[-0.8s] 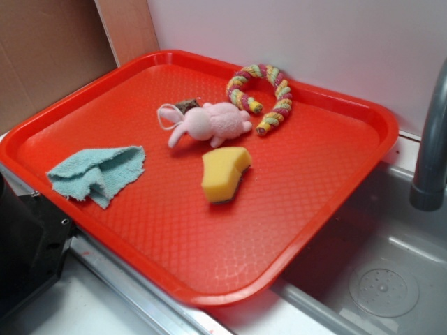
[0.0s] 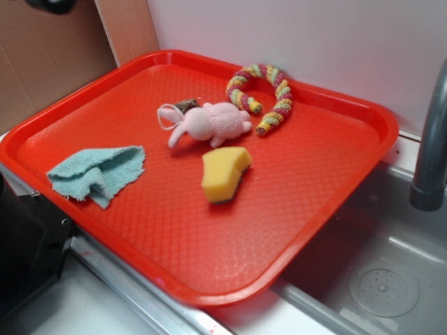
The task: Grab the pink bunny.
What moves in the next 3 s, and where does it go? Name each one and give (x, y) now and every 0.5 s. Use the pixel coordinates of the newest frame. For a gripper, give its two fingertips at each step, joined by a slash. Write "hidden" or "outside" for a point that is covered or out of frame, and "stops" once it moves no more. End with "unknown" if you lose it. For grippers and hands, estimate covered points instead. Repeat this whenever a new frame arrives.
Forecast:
pink plush bunny: (210, 123) (210, 123) (210, 123) (207, 126) (207, 129) (183, 86) (169, 61)
robot's right gripper: outside/(61, 7) (114, 25)/(158, 32) (174, 69)/(215, 80) (202, 111)/(237, 129) (219, 128)/(241, 140) (212, 115)/(232, 125) (156, 42)/(182, 49)

